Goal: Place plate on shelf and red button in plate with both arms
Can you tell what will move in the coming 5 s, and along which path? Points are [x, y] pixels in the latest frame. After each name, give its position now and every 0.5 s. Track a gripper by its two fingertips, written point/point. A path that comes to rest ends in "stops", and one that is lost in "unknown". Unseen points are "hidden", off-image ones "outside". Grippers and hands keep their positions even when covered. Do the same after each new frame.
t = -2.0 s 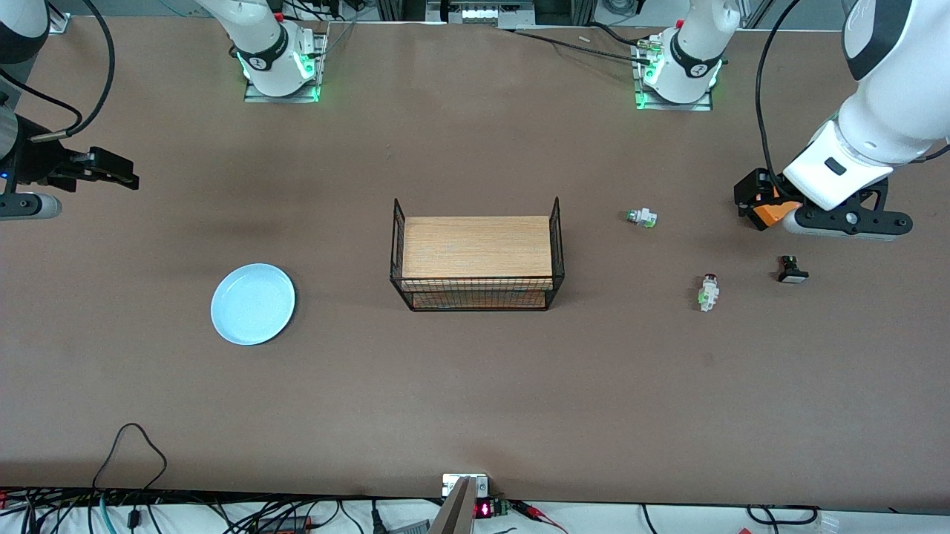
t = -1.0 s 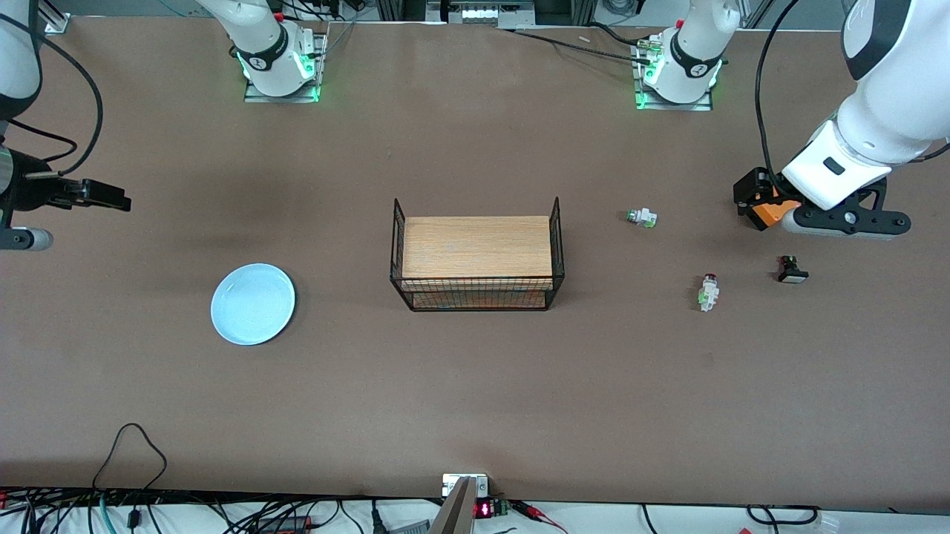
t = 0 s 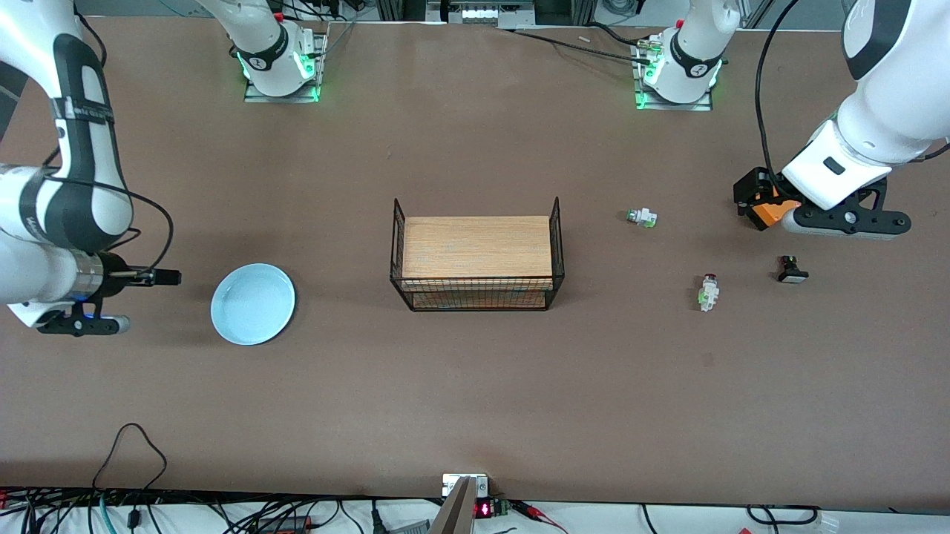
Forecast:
light blue plate: [252, 304] [252, 304] [252, 304] [251, 302] [245, 297] [235, 286] [224, 275] [218, 250] [246, 219] [328, 208] [408, 208]
robot's right gripper: [130, 276]/[175, 278] [163, 303]/[206, 303] [188, 324]/[227, 324] [200, 326]/[228, 326] [215, 313]/[219, 313] [212, 305]/[213, 305] [179, 275]/[181, 275] [161, 244]/[162, 245] [188, 203]/[189, 203] [280, 178]/[282, 179] [375, 169]/[377, 170]

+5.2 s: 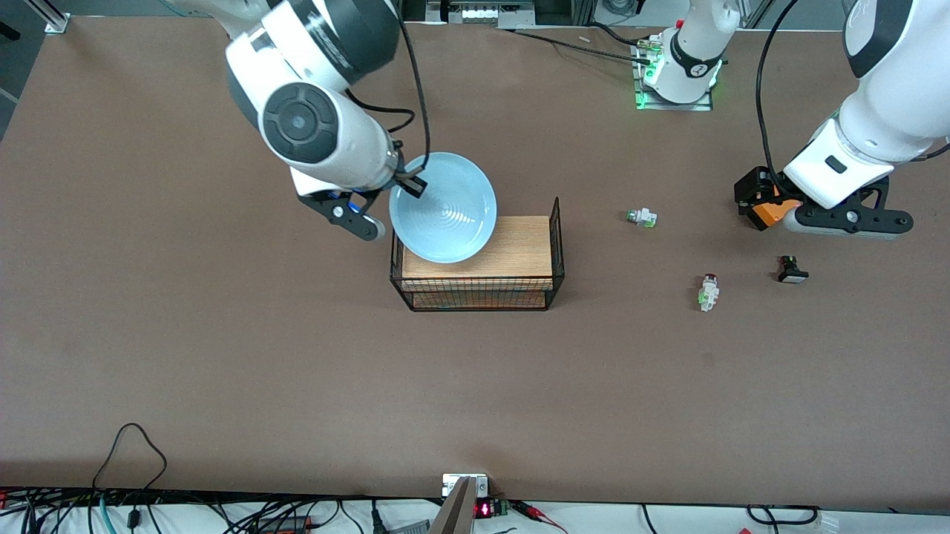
light blue plate: [442, 208] [461, 221] [473, 230] [481, 238] [485, 241] stops
robot's left gripper: [742, 210]/[801, 215] [742, 210]/[802, 215] [742, 210]/[802, 215] [742, 209]/[801, 215] [741, 209]/[801, 214] [742, 209]/[801, 214] [739, 210]/[796, 213] [706, 249]/[755, 253] [689, 284]/[731, 291] [681, 292]/[719, 298] [691, 295]/[705, 298]
robot's right gripper: [400, 176]/[401, 177] [423, 192]/[424, 192] [435, 202]/[436, 203] [444, 215]/[445, 216] [444, 220]/[445, 221] [441, 226]/[447, 230] [421, 235]/[453, 256] [429, 234]/[462, 257] [361, 219]/[404, 237] [244, 233]/[297, 239] [95, 256]/[153, 255]

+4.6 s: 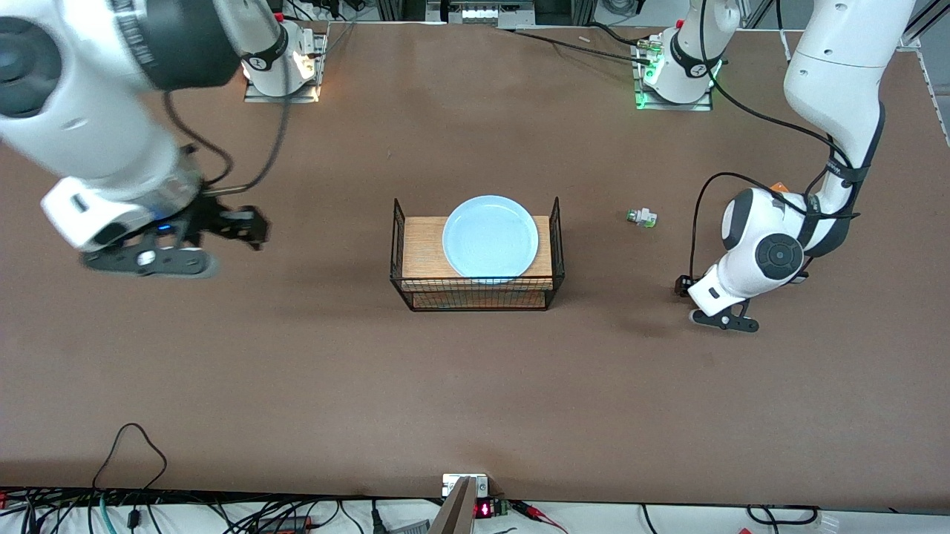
robot's left gripper: [682, 293]/[713, 298] [693, 297]/[707, 299] [693, 283]/[708, 288] [622, 252]/[638, 259] [520, 214]/[537, 221] [483, 235]/[498, 241] [479, 239]/[513, 252] [590, 235]/[644, 243] [712, 224]/[771, 231] [726, 201]/[783, 205] unknown
robot's right gripper: [199, 241]/[254, 245] [85, 256]/[143, 256] [107, 251]/[162, 249] [96, 231]/[146, 230] [103, 207]/[152, 206] [83, 226]/[136, 225] [86, 227]/[143, 229] [85, 227]/[141, 229] [87, 229]/[143, 231] [100, 205]/[155, 207] unknown

